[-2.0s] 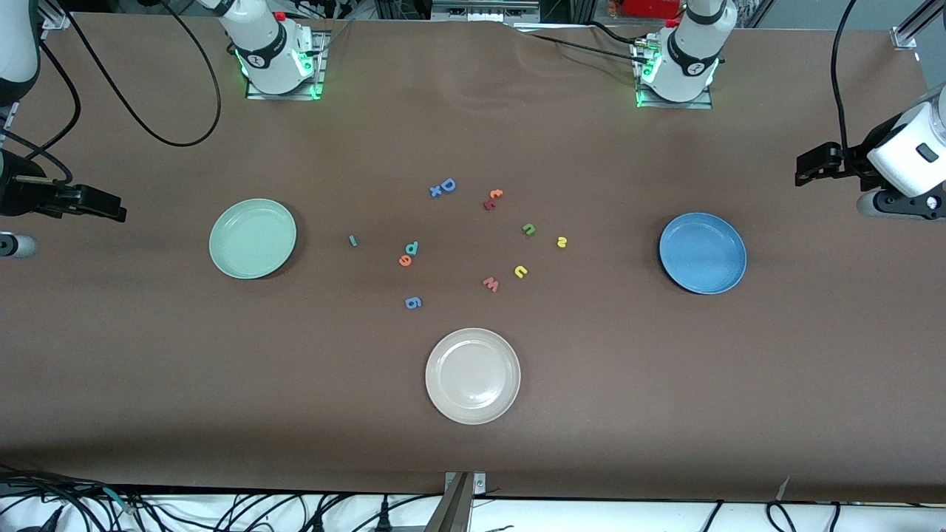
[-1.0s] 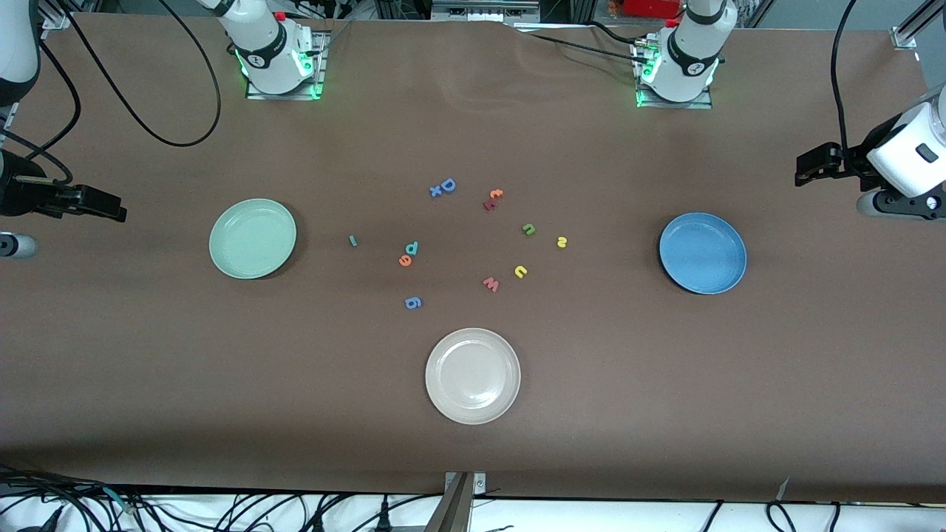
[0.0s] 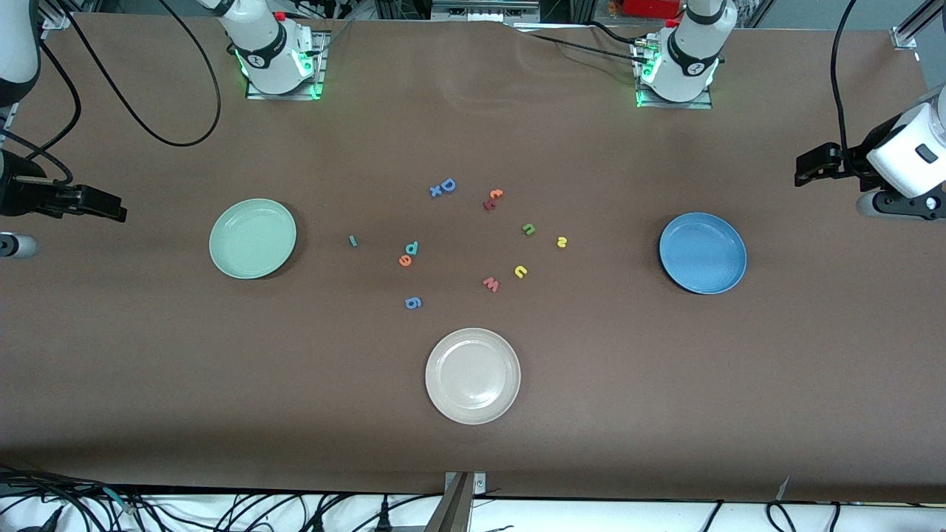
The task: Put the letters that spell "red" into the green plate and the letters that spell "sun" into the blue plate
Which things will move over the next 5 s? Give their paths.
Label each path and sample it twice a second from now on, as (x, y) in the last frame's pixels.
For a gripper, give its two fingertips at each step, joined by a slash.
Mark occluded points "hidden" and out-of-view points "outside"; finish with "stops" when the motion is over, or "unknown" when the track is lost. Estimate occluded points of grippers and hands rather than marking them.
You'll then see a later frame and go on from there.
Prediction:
robot's left gripper: (798, 181)/(858, 186) (798, 181)/(858, 186) (798, 181)/(858, 186) (797, 181)/(857, 186) (796, 182)/(856, 187) (796, 182)/(856, 187) (796, 183)/(856, 188) (794, 183)/(853, 189) (728, 201)/(784, 205) (665, 228)/(715, 232) (595, 240)/(640, 242)
robot's right gripper: (66, 213)/(123, 216) (68, 213)/(125, 216) (69, 213)/(125, 216) (70, 213)/(126, 216) (70, 213)/(126, 216) (74, 212)/(130, 216) (133, 213)/(188, 220) (236, 217)/(284, 237) (330, 213)/(368, 237) (386, 214)/(418, 238) (392, 225)/(423, 246)

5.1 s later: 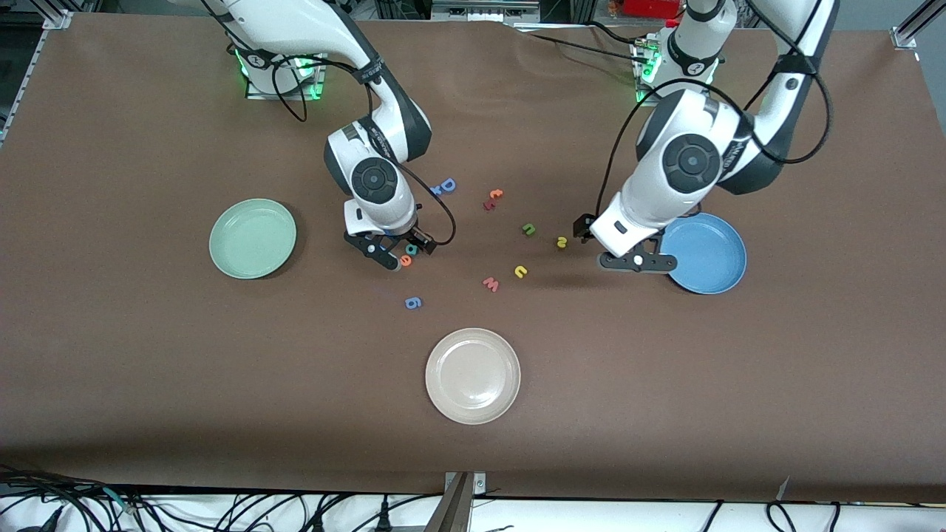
robot's left gripper: (583, 237)/(627, 240) (556, 232)/(595, 239) (551, 235)/(587, 245) (546, 235)/(581, 246) (545, 234)/(578, 245) (549, 237)/(573, 244) (553, 239)/(568, 244) (555, 240)/(564, 242) (578, 243)/(587, 246) (654, 242)/(664, 245) (695, 250)/(705, 253)
robot's right gripper: (392, 227)/(423, 247) (394, 234)/(424, 251) (396, 238)/(423, 254) (398, 240)/(422, 253) (401, 242)/(420, 252) (405, 246)/(422, 255) (409, 248)/(418, 253) (377, 234)/(387, 240) (270, 226)/(283, 231) (228, 219)/(241, 222) (224, 220)/(236, 222)

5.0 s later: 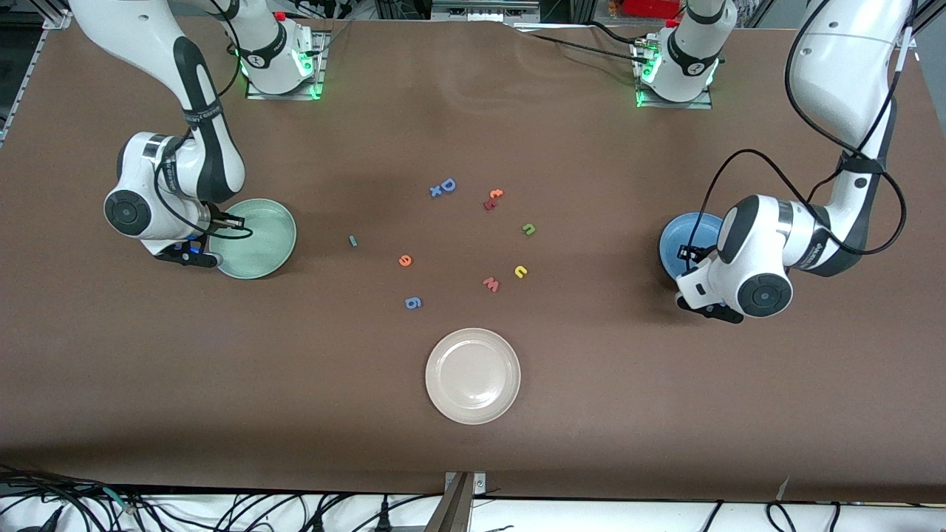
robot's left gripper: (694, 250)/(704, 253) (687, 256)/(717, 265) (618, 260)/(657, 262) (547, 260)/(586, 262) (526, 241)/(562, 244) (519, 220)/(556, 226) (523, 214)/(558, 225) (519, 207)/(551, 222) (515, 198)/(548, 216) (517, 202)/(549, 220) (520, 206)/(551, 226)
robot's right gripper: (225, 220)/(236, 222) (216, 219)/(241, 223) (203, 220)/(244, 225) (292, 224)/(331, 236) (364, 236)/(399, 251) (381, 250)/(416, 260) (387, 253)/(421, 258) (390, 256)/(418, 258) (388, 257)/(415, 260) (393, 259)/(412, 261) (396, 260)/(408, 261)

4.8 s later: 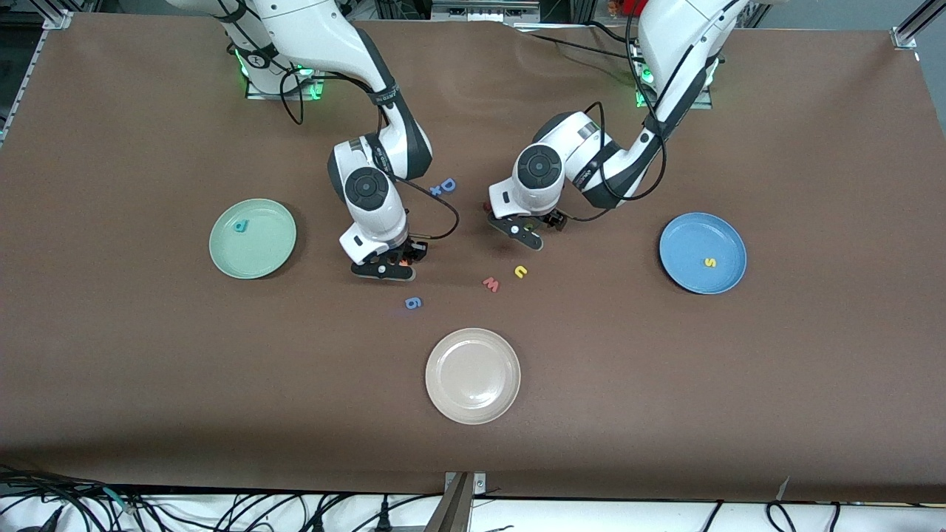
orange letter e: (405, 260) (400, 260) hidden hidden hidden hidden hidden (266, 242) stops
robot's left gripper: (517, 203)/(548, 222) (522, 206)/(552, 228) (523, 207)/(549, 232) (514, 212)/(540, 237) stops
robot's right gripper: (394, 260)/(409, 261) (395, 258)/(406, 259) (335, 248)/(348, 250) (258, 242)/(270, 245) (252, 235)/(264, 237) (246, 235)/(276, 241) (273, 233)/(311, 239) (317, 231)/(354, 234) (333, 238)/(368, 238) (334, 236)/(364, 237) (342, 236)/(367, 237)

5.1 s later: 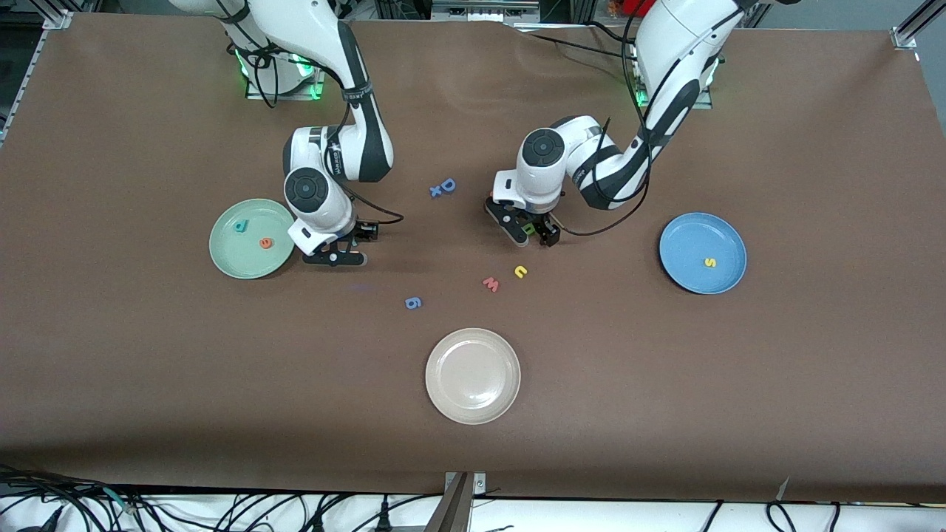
teal letter r: (352, 239) hidden hidden hidden hidden hidden hidden hidden (265, 225) stops
robot's left gripper: (521, 214)/(543, 240) (521, 216)/(540, 237) (520, 217)/(537, 234) (521, 218)/(534, 232) (521, 219)/(532, 230) (522, 220)/(530, 229) (523, 221)/(530, 228) (523, 221)/(530, 228) (527, 226)/(535, 232) (528, 233)/(537, 239) (584, 269)/(595, 272)
robot's right gripper: (342, 237)/(367, 238) (348, 238)/(362, 238) (353, 238)/(357, 238) (328, 235)/(331, 236) (266, 227)/(269, 228) (262, 217)/(265, 218) (258, 216)/(262, 217) (250, 213)/(271, 219) (221, 216)/(260, 228) (203, 214)/(245, 225) (168, 198)/(215, 211)

